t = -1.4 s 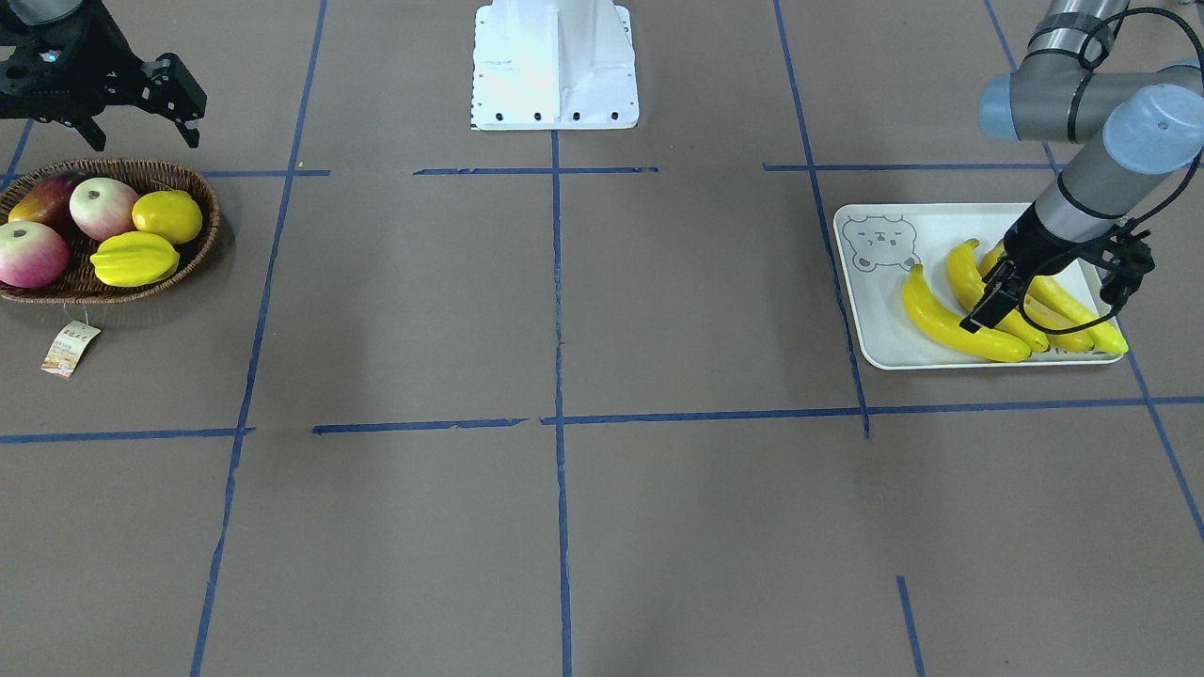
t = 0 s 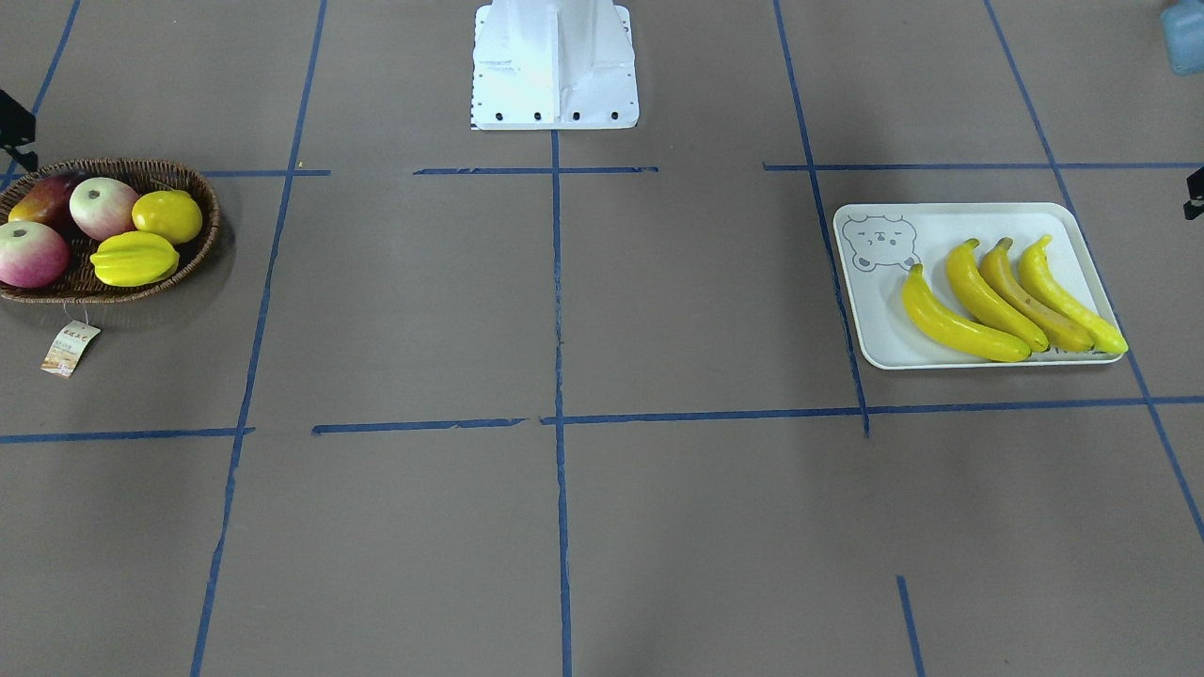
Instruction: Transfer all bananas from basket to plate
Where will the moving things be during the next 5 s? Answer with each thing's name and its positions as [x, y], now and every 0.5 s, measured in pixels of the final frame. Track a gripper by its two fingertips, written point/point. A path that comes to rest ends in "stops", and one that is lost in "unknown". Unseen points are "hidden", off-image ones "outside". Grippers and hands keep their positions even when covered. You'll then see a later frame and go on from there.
robot's left gripper: outside/[1189, 214] outside outside outside stops
robot's right gripper: [27, 165]/outside outside outside outside outside stops

